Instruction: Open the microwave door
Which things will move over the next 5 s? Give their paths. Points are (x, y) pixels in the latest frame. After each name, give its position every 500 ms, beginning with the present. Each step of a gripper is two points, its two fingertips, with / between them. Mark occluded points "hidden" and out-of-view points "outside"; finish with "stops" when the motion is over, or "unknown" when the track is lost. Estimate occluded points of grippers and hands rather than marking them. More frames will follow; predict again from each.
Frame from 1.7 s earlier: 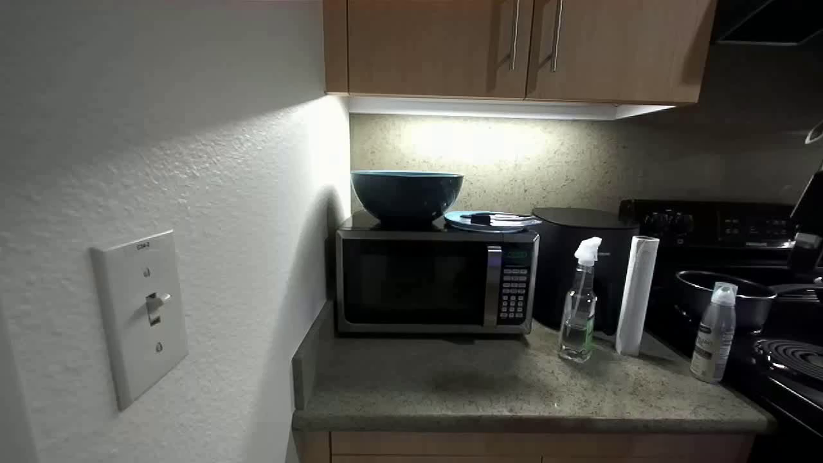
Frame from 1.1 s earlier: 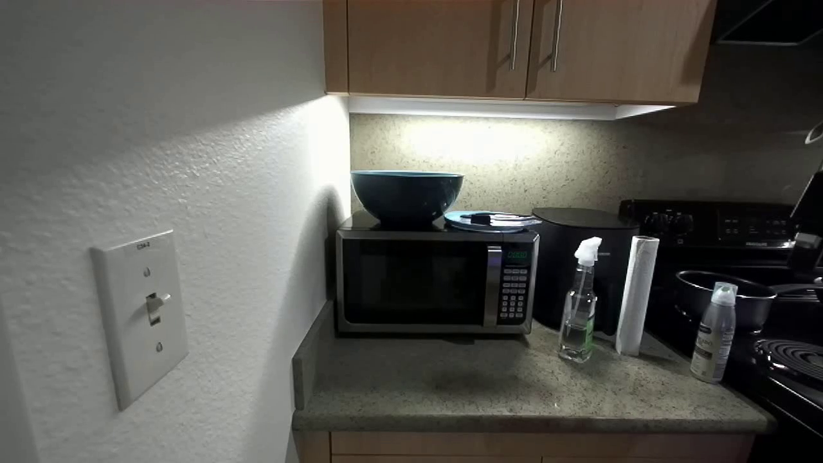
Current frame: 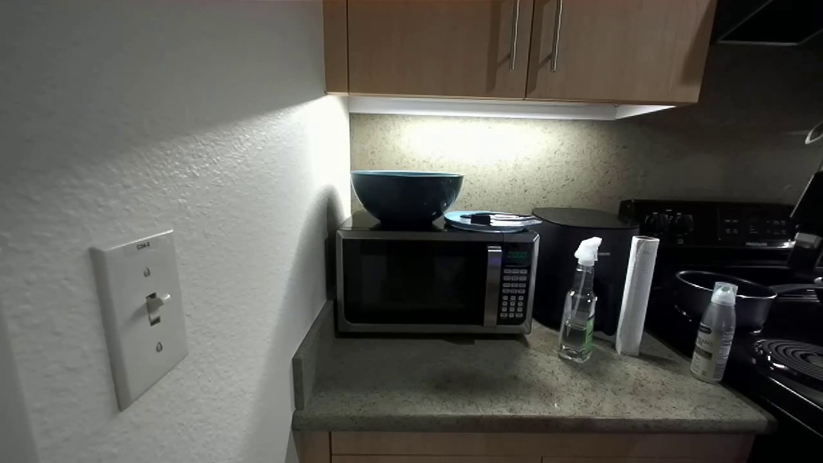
gripper: outside/(802, 272) outside/(813, 291) outside outside (704, 331)/(691, 346) (647, 339)/(628, 358) (596, 320)/(568, 328) (534, 301)/(502, 303) (524, 288)/(491, 289) (515, 270)/(477, 269) (527, 272)/(488, 269)

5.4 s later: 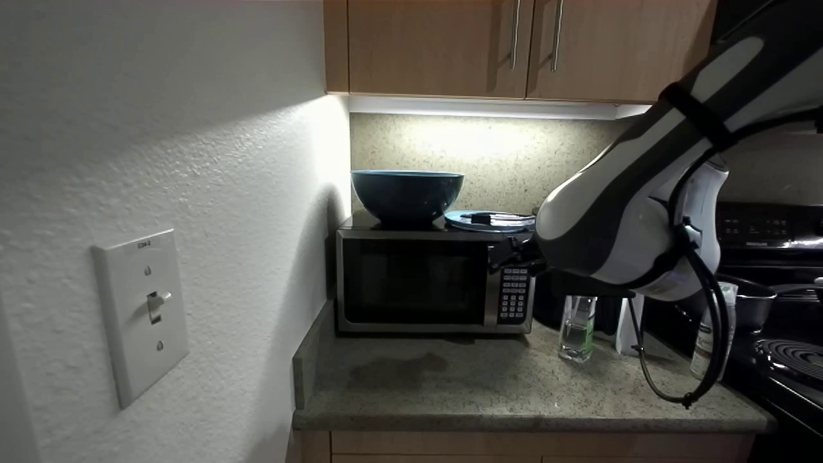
gripper: (529, 273)/(490, 270) (496, 260)/(459, 256) (495, 260)/(459, 258) (495, 260)/(458, 258) (465, 246)/(429, 240) (473, 255)/(437, 248) (492, 265)/(455, 258) (497, 263)/(459, 255) stops

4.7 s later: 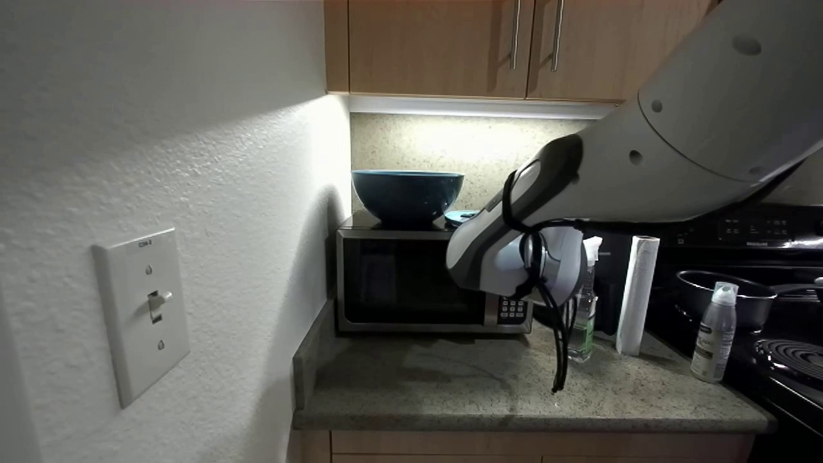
microwave door: (419, 282) (419, 282) (419, 282) (419, 282) (419, 282) (418, 284) (418, 288) (417, 293) stops
gripper: (502, 266)/(465, 258) (500, 266)/(464, 258) (500, 266)/(464, 258) (499, 265)/(470, 259) (497, 260)/(484, 257) (487, 263)/(487, 263) (487, 267)/(487, 267) (483, 275)/(483, 275) (477, 280)/(477, 280) stops

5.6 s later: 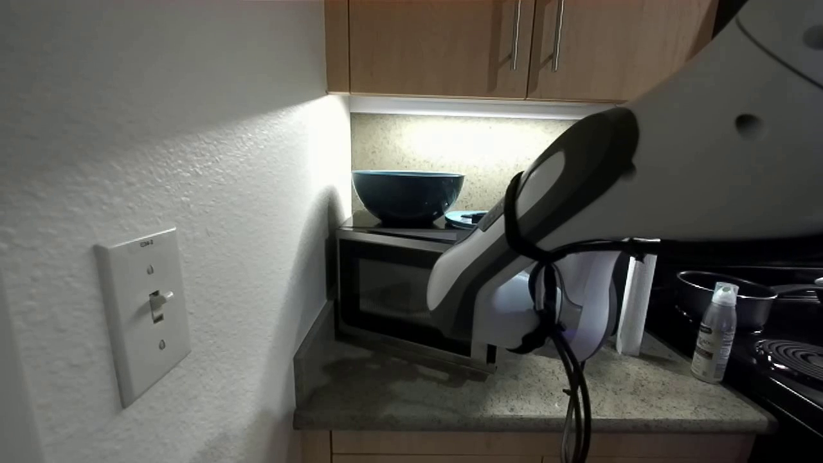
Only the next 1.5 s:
gripper: (482, 279)/(472, 276) (514, 271)/(482, 261) stops

